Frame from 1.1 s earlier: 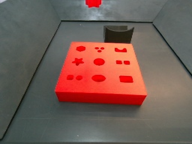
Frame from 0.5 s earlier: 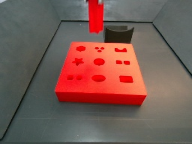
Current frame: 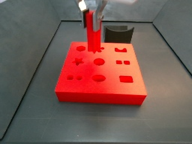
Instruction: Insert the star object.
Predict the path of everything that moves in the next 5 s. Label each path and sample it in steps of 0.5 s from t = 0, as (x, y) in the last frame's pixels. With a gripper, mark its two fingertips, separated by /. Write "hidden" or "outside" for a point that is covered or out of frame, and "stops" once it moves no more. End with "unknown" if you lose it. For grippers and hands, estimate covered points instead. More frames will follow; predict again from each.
red star peg: (94, 32) (85, 38) (76, 40) (77, 42) (76, 44) (74, 46) (75, 47) (75, 47) (75, 47) (78, 47) (78, 47)
gripper: (97, 30)/(85, 26) (85, 38)/(77, 32) (77, 40)/(68, 34) (79, 42)/(68, 38) (79, 43)/(68, 40) (77, 46)/(65, 43) (78, 45)/(66, 43) (78, 46)/(67, 43) (77, 46)/(67, 43) (79, 46)/(69, 43) (81, 46)/(71, 43)

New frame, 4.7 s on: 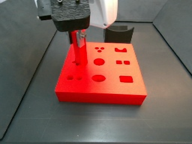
red star peg: (80, 47) (77, 47) (75, 41) (72, 44) (75, 45) (76, 46) (74, 46) (73, 47) (77, 51) (81, 58) (84, 62)
red board with shaped holes: (100, 72) (97, 71) (97, 71) (97, 71) (98, 71) (98, 71) (98, 71) (98, 71) (99, 71) (104, 72) (107, 72)
gripper: (82, 46)/(71, 43) (78, 46)/(68, 42) (76, 41)/(67, 37) (73, 44)/(64, 39) (73, 45)/(64, 41) (77, 46)/(68, 42) (75, 45)/(66, 41) (74, 46)/(65, 42) (78, 51)/(69, 46) (83, 57)/(75, 52) (87, 63)/(79, 57)

